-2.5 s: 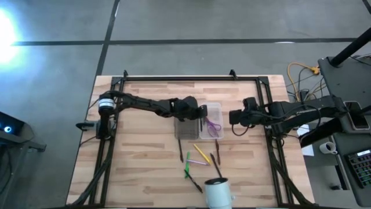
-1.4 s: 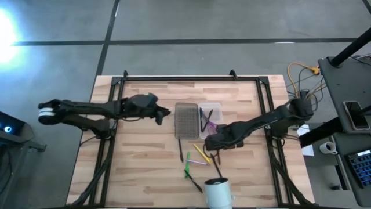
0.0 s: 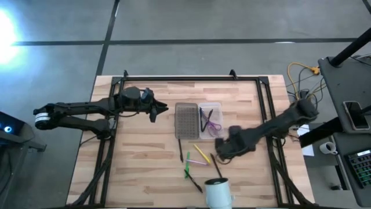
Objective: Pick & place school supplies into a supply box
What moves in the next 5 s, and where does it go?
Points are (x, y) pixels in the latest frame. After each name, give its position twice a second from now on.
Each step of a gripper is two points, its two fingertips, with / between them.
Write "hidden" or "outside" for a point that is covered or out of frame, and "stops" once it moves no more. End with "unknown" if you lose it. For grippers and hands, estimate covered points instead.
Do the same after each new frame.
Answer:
clear supply box with gray lid: (199, 121) (199, 121) (199, 121) (198, 121) (198, 121) (195, 119) (191, 117) (189, 115) stops
purple scissors: (212, 126) (212, 126) (212, 126) (212, 126) (211, 126) (208, 124) (205, 121) (202, 119) hidden (201, 118) (201, 118)
dark blue pen: (201, 120) (201, 120) (201, 120) (201, 120) (201, 120) (198, 118) (194, 116) (191, 114) stops
black pen: (208, 120) (208, 120) (208, 120) (207, 120) (206, 120) (203, 118) (200, 116) (197, 114) stops
dark red pen: (219, 150) (215, 137) (211, 124) (208, 120) (204, 117) (200, 116) (196, 116) (193, 115) stops
robot's left gripper: (167, 105)/(168, 108) (167, 106)/(168, 108) (166, 105)/(168, 107) (164, 108)/(166, 110) (157, 115)/(159, 116) (157, 115)/(159, 116) (157, 115)/(159, 116) (159, 121)/(160, 123) (163, 133)/(162, 138) (179, 140)/(176, 144) (185, 142)/(180, 146)
robot's right gripper: (230, 145)/(230, 145) (217, 112)/(217, 113) (210, 121)/(211, 121) (205, 121)/(207, 121) (199, 118)/(203, 118) (194, 117)/(199, 117) (184, 107)/(189, 107) (187, 108)/(192, 105) (191, 115)/(195, 110) (211, 117)/(217, 112) (222, 124)/(228, 118)

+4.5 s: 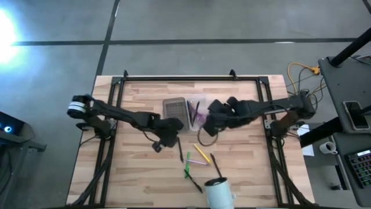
black pen: (180, 149) (180, 149) (180, 149) (179, 150) (184, 140) (193, 120) (193, 115) stops
robot's left gripper: (179, 140)/(176, 144) (185, 142)/(180, 146) (183, 145)/(178, 148) (177, 147)/(176, 148) (182, 139)/(182, 139) (195, 107)/(195, 108) (197, 105)/(196, 106) (196, 105)/(194, 109) (176, 114)/(177, 118) (161, 114)/(162, 118) (162, 111)/(163, 116)
robot's right gripper: (211, 117)/(217, 112) (222, 124)/(228, 118) (224, 127)/(231, 121) (224, 128)/(231, 122) (224, 120)/(232, 116) (227, 115)/(234, 112) (228, 116)/(236, 112) (229, 120)/(236, 116) (213, 142)/(219, 139) (210, 157)/(216, 155) (213, 164)/(217, 162)

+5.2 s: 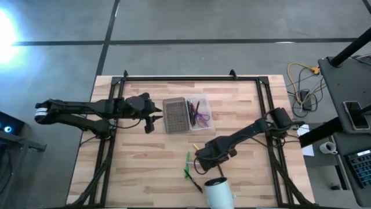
black pen: (219, 165) (216, 158) (208, 129) (201, 113) stops
robot's left gripper: (162, 111)/(163, 116) (162, 112)/(163, 116) (160, 113)/(161, 118) (157, 115)/(159, 119) (161, 117)/(163, 120) (164, 125)/(165, 127) (173, 137)/(176, 139) (182, 144)/(184, 146) (186, 157)/(188, 160) (184, 153)/(188, 155) (186, 157)/(191, 158)
robot's right gripper: (215, 164)/(219, 162) (218, 157)/(218, 157) (210, 125)/(210, 125) (203, 109)/(204, 109) (200, 108)/(204, 107) (203, 129)/(207, 125) (204, 134)/(208, 130) (213, 137)/(218, 135) (224, 146)/(230, 145) (228, 142)/(234, 139) (228, 139)/(233, 134)

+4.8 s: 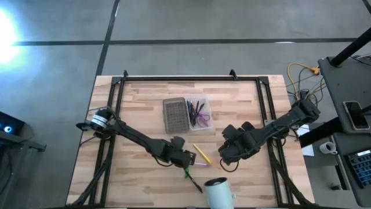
green pen: (187, 165) (187, 165) (187, 165) (184, 164) (180, 161) (191, 141) (196, 122) (199, 116) (201, 119) stops
robot's left gripper: (184, 154)/(189, 156) (182, 154)/(186, 156) (185, 155)/(190, 157) (187, 158)/(192, 160) (182, 156)/(182, 156) (194, 142)/(194, 142) (202, 114)/(202, 114) (199, 104)/(200, 104) (196, 106)/(199, 107) (178, 116)/(180, 118) (162, 122)/(163, 122)
robot's right gripper: (228, 140)/(233, 135) (228, 138)/(232, 133) (227, 136)/(232, 131) (227, 136)/(232, 131) (228, 135)/(233, 131) (229, 134)/(234, 130) (236, 129)/(241, 126) (221, 142)/(224, 139) (217, 139)/(221, 136) (207, 150)/(211, 146) (202, 157)/(206, 153)

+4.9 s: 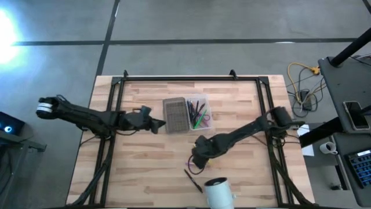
green pen: (201, 119) (200, 119) (200, 115) (199, 113) stops
yellow pencil: (202, 153) (202, 153) hidden hidden (201, 109) stops
black pen: (194, 181) (194, 181) (194, 181) (194, 181) (194, 181) (194, 181) (194, 181) (194, 180) (194, 179) (194, 179) (191, 166)
robot's left gripper: (164, 122)/(166, 123) (160, 120)/(161, 121) (160, 120)/(161, 121) (162, 125)/(164, 126) (172, 139)/(173, 142) (180, 158)/(178, 161) (192, 178)/(189, 181) (190, 178)/(188, 180) (193, 175)/(192, 177) (195, 173)/(192, 176) (186, 175)/(185, 176)
robot's right gripper: (202, 156)/(206, 151) (204, 154)/(205, 152) (200, 131)/(200, 131) (196, 107)/(197, 107) (193, 116)/(198, 112) (209, 125)/(212, 118) (216, 122)/(220, 116) stops

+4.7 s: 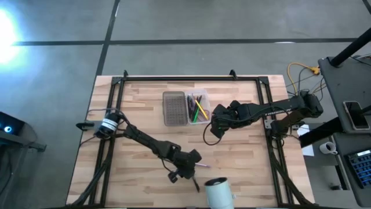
black pen: (194, 179) (189, 155) (184, 130) (182, 110) (191, 109) stops
robot's left gripper: (193, 174)/(191, 177) (180, 174)/(180, 175) (176, 146)/(176, 146) (184, 104)/(184, 104) (199, 102)/(198, 103) (195, 105)/(193, 106) (187, 105)/(185, 111) (168, 121)/(168, 127) (163, 127)/(163, 133) stops
robot's right gripper: (217, 121)/(222, 115) (217, 125)/(222, 119) (215, 135)/(220, 129) (215, 133)/(221, 129) (217, 133)/(223, 128) (218, 134)/(224, 129) (209, 143)/(213, 137) (200, 161)/(202, 154) (194, 170)/(196, 162) (195, 167)/(197, 161) (191, 153)/(191, 152)

